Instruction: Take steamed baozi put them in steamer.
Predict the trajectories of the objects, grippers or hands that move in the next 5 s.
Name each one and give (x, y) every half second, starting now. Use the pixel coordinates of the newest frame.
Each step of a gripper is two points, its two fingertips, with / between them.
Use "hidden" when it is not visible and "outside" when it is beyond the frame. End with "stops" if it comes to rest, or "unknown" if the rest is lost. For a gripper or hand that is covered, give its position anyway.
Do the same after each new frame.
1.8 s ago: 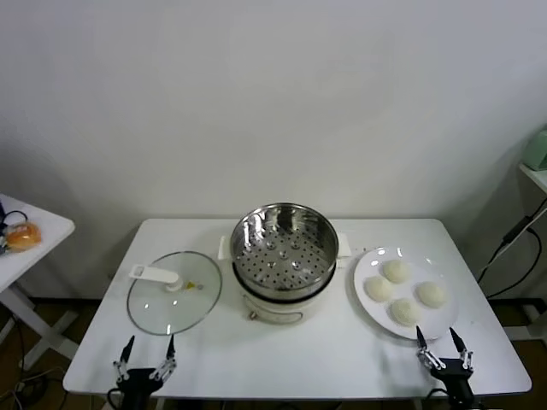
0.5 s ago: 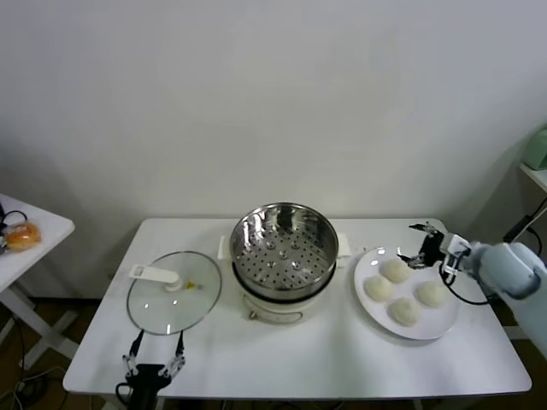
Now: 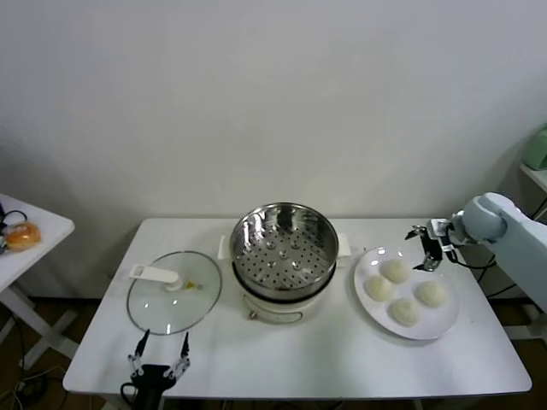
white baozi: (396, 271) (396, 271) (396, 271) (395, 270) (390, 251) (352, 215) (309, 213) (289, 224) (284, 227) stops
robot's right gripper: (406, 243)/(414, 272) (397, 252)/(408, 279) (392, 258)/(402, 284) (392, 263)/(399, 282) (387, 242)/(396, 258) (337, 197)/(351, 213) (290, 212)/(310, 221) (277, 222)/(296, 227) (272, 226)/(292, 231) (268, 221)/(296, 229) (297, 210)/(326, 225)

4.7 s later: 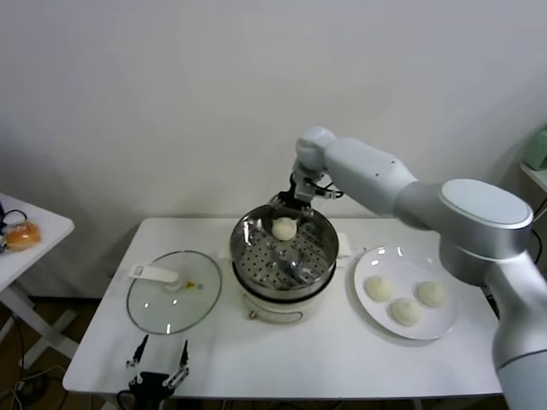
white baozi: (378, 288) (378, 288) (378, 288) (378, 288) (378, 288) (378, 288) (380, 266) (347, 238) (295, 218) (259, 239) (257, 250)
robot's left gripper: (146, 337)/(184, 341) (148, 338)/(186, 343) (149, 339)/(187, 344) (146, 344)/(184, 349) stops
robot's right gripper: (272, 216)/(301, 226) (323, 212)/(350, 234) (376, 237)/(388, 266) (380, 263)/(388, 292) (376, 271)/(384, 299) (377, 278)/(383, 301) (379, 261)/(386, 282) (358, 216)/(365, 239) (288, 207)/(295, 233) (257, 229)/(265, 253) (255, 240)/(263, 263)

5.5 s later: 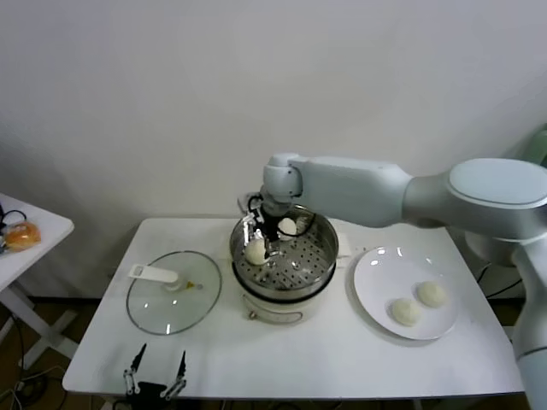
white baozi: (405, 311) (405, 311) (405, 311) (405, 311) (405, 311) (404, 307) (401, 287) (360, 252) (315, 245) (293, 266) (284, 274)
robot's right gripper: (255, 233)/(266, 261) (318, 219)/(330, 247) (384, 256)/(398, 286) (402, 290)/(416, 321) (398, 296)/(411, 327) (400, 298)/(410, 323) (399, 288)/(407, 306) (361, 232)/(375, 249) (303, 241)/(323, 251) (277, 269)/(298, 274) (271, 273)/(294, 279)

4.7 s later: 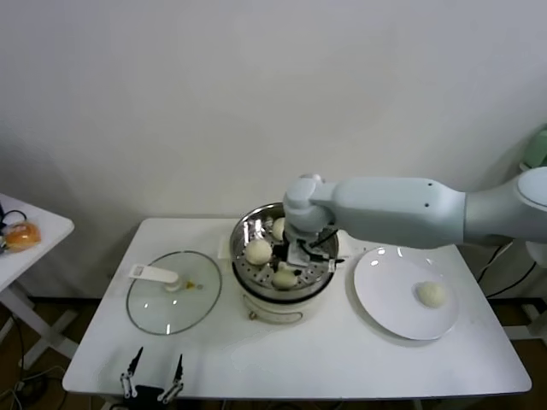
white baozi: (432, 294) (432, 294) (432, 294) (432, 294) (432, 294) (431, 294) (424, 287) (394, 257) (364, 226) (328, 221) (314, 235)
robot's right gripper: (275, 274)/(295, 279) (267, 268)/(298, 276) (312, 230)/(340, 250) (382, 236)/(400, 263) (415, 266)/(429, 294) (427, 279)/(440, 307) (428, 284)/(437, 305) (421, 266)/(431, 286) (377, 216)/(387, 237) (325, 209)/(335, 230) (310, 233)/(319, 255)

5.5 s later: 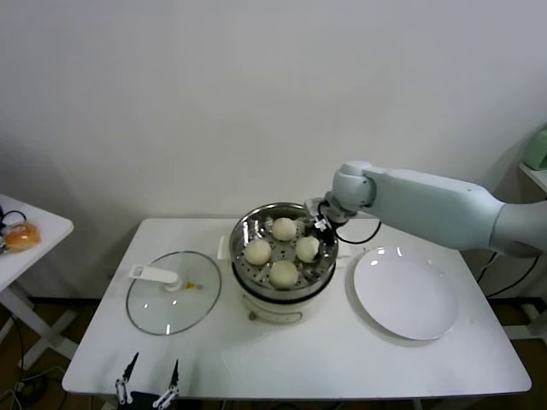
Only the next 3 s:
robot's left gripper: (136, 355)/(175, 361) (135, 353)/(174, 359) (135, 351)/(174, 357) (138, 348)/(177, 353) (138, 343)/(177, 347) stops
robot's right gripper: (306, 239)/(314, 261) (307, 226)/(318, 255) (314, 190)/(312, 221) (342, 182)/(324, 209) (374, 232)/(345, 248) (403, 305)/(370, 311) (415, 323)/(380, 325)

